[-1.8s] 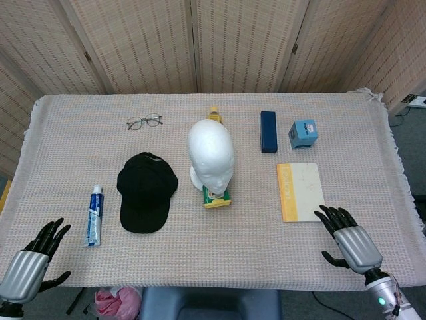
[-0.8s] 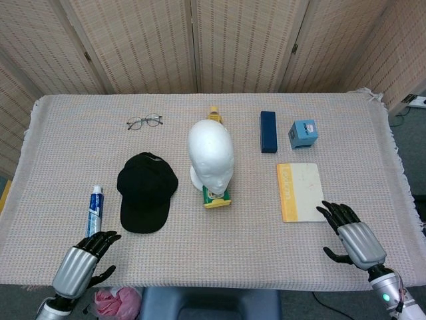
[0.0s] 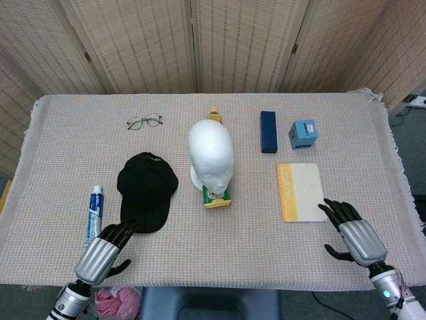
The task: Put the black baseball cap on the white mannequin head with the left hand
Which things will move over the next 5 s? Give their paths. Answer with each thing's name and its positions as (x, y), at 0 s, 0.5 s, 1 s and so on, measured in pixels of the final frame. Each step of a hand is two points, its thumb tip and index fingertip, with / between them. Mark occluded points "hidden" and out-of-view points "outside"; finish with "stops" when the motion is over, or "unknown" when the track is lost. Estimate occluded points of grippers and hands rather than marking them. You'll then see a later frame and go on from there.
black baseball cap: (146, 191) (146, 191) (146, 191) (146, 191) (146, 191) (146, 191) (146, 191) (145, 190) (140, 185) (130, 178) (124, 170)
left robot hand: (130, 261)/(140, 227) (140, 252)/(148, 223) (142, 246)/(149, 222) (146, 246)/(154, 222) (149, 241)/(155, 220) (145, 235)/(148, 218) (144, 233)/(146, 217) (137, 230)/(139, 213) (128, 225)/(128, 209) (118, 215)/(116, 203) (110, 207)/(109, 196)
right robot hand: (326, 245)/(318, 205) (328, 245)/(321, 204) (331, 243)/(326, 202) (331, 247)/(326, 205) (333, 246)/(328, 203) (332, 244)/(326, 203) (331, 244)/(326, 203) (330, 245)/(324, 204) (329, 247)/(323, 206) stops

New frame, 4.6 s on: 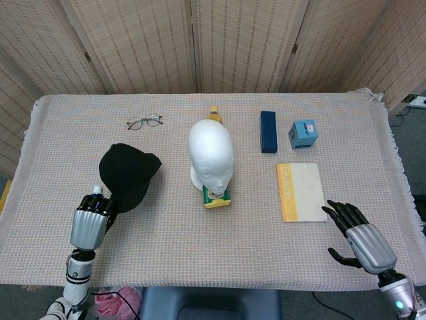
black baseball cap: (128, 177) (123, 168) (120, 156) (121, 133) (135, 106) (142, 79) (180, 97) (204, 121) (214, 146) (212, 153) (212, 156)
left robot hand: (116, 213)/(113, 202) (108, 205)/(108, 194) (102, 195)/(104, 183) (104, 171)/(106, 160) (120, 147)/(122, 134) (134, 120)/(138, 107) (175, 139)/(180, 125) (203, 162)/(208, 149) (217, 189)/(222, 179) (211, 193)/(216, 183) (209, 196)/(215, 185)
right robot hand: (329, 249)/(322, 207) (330, 250)/(324, 208) (331, 250)/(325, 208) (330, 247)/(324, 205) (331, 243)/(326, 201) (331, 240)/(326, 199) (331, 242)/(325, 201) (334, 245)/(328, 203) (338, 247)/(332, 204) (343, 249)/(338, 206) (346, 248)/(342, 205)

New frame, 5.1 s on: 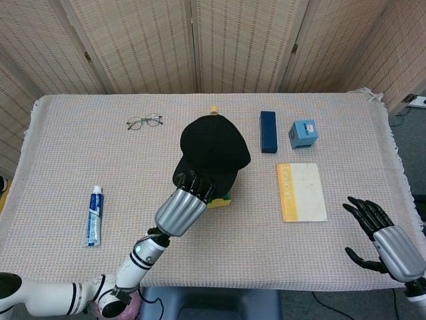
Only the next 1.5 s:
left robot hand: (209, 197)/(215, 185) (190, 193)/(197, 174) (148, 193)/(157, 160) (104, 205)/(95, 161)
right robot hand: (346, 248)/(343, 205) (345, 251)/(341, 207) (343, 248)/(339, 205) (334, 248)/(327, 207)

